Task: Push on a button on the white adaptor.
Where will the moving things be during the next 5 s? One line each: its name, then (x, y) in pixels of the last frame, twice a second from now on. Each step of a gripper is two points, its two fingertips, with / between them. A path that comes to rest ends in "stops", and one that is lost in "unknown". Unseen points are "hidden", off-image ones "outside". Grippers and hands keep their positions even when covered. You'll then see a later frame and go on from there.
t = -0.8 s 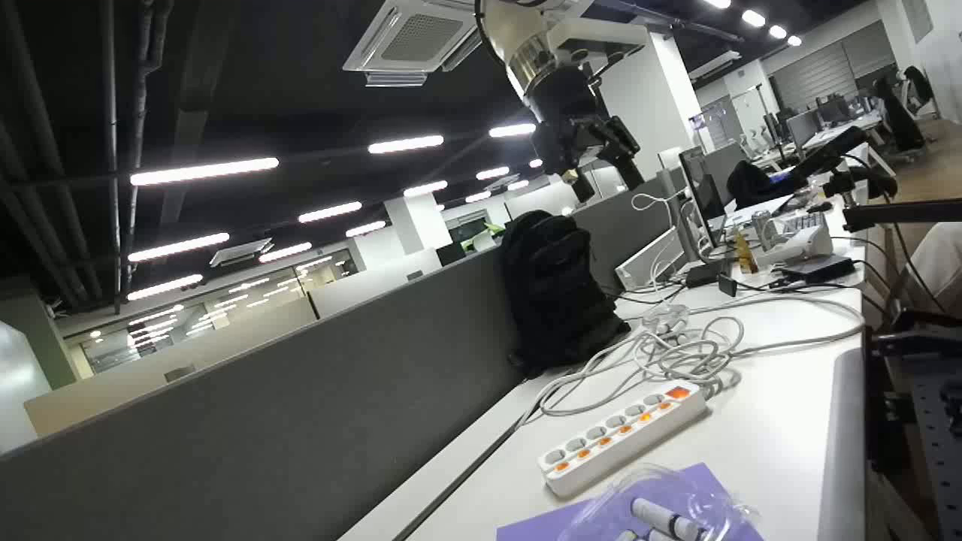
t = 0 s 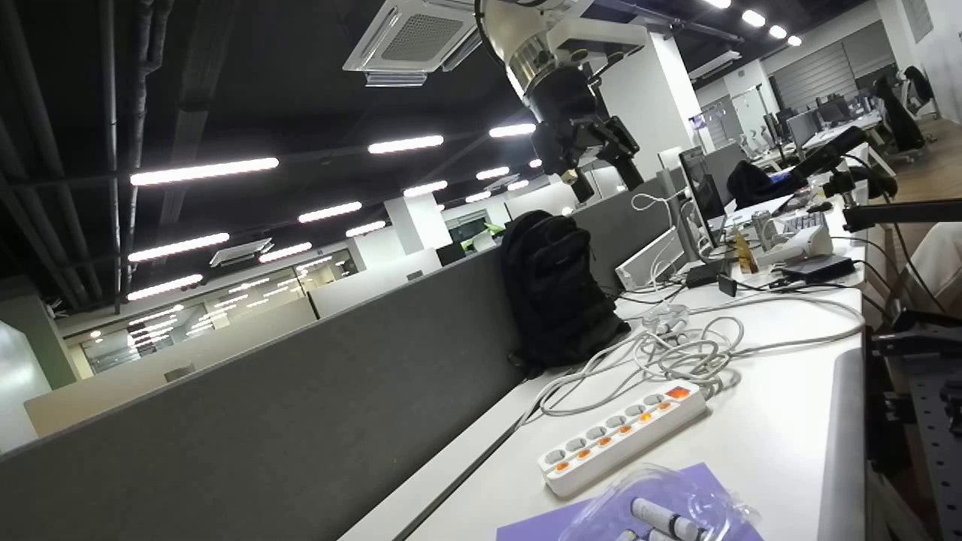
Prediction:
black robot gripper: (585, 198)/(634, 185) (585, 198)/(634, 185) (565, 221)/(619, 210) (545, 255)/(600, 246) (555, 305)/(592, 299) (582, 335)/(597, 331) (600, 352)/(607, 349) (610, 367)/(618, 364) (621, 384)/(628, 381) (631, 402)/(639, 400) (641, 415)/(648, 413)

